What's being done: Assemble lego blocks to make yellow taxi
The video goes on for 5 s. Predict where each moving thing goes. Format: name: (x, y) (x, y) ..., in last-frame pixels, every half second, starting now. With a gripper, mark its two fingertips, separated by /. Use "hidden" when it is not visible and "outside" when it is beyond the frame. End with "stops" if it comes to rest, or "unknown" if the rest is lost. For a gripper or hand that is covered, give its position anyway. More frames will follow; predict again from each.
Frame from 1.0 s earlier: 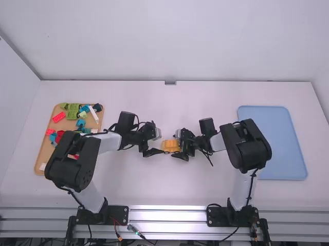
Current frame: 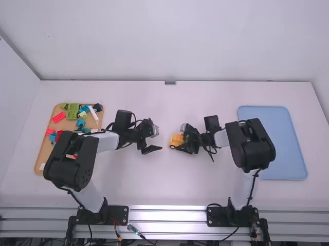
yellow lego taxi: (178, 141) (225, 124) (253, 130) (267, 139) (264, 146) (264, 146) hidden hidden hidden hidden hidden
robot's left gripper: (158, 128)/(161, 147) (158, 124)/(162, 143) (158, 122)/(161, 142) (157, 121)/(162, 141) (157, 119)/(162, 139) (147, 108)/(160, 120) (116, 109)/(138, 114) (98, 107)/(120, 110) (97, 124)/(111, 125) (105, 142)/(110, 142) (106, 141)/(106, 141)
robot's right gripper: (176, 147)/(178, 138) (217, 127)/(225, 120) (265, 128)/(278, 129) (260, 139)/(272, 142) (255, 139)/(275, 145) (249, 107)/(270, 115) (200, 100)/(221, 98) (201, 96)/(221, 92) (232, 93)/(248, 93) (237, 110)/(244, 110) (237, 131)/(237, 131)

